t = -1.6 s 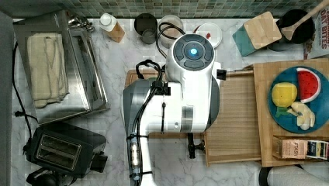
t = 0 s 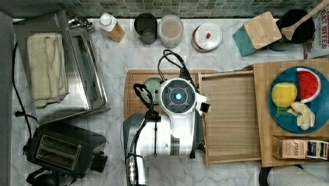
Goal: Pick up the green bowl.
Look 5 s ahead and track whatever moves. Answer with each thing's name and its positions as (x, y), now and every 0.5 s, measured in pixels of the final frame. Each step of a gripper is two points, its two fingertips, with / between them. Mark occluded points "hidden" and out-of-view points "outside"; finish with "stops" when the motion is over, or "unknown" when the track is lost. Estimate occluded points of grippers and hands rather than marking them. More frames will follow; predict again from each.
green bowl: (153, 89) (153, 89) (153, 89) (153, 89) (153, 89) (153, 89) (153, 90) (152, 89) (152, 91) (153, 96) (160, 86)
gripper: (166, 105)/(164, 101) (160, 113)/(154, 98) (152, 110)/(144, 89) (153, 116)/(146, 96) (152, 112)/(147, 92) (152, 118)/(147, 98) (151, 114)/(148, 103) (150, 108)/(149, 105) (151, 111)/(150, 107) (151, 119)/(150, 115) (159, 105)/(158, 101)

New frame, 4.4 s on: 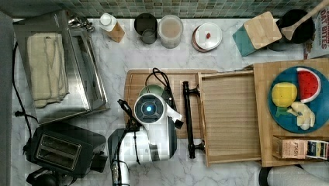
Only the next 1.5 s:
green bowl: (152, 98) (158, 89) (170, 78) (179, 74)
gripper: (151, 117)/(150, 113) (156, 110)/(155, 105) (173, 102)/(172, 97) (178, 98)/(177, 93)

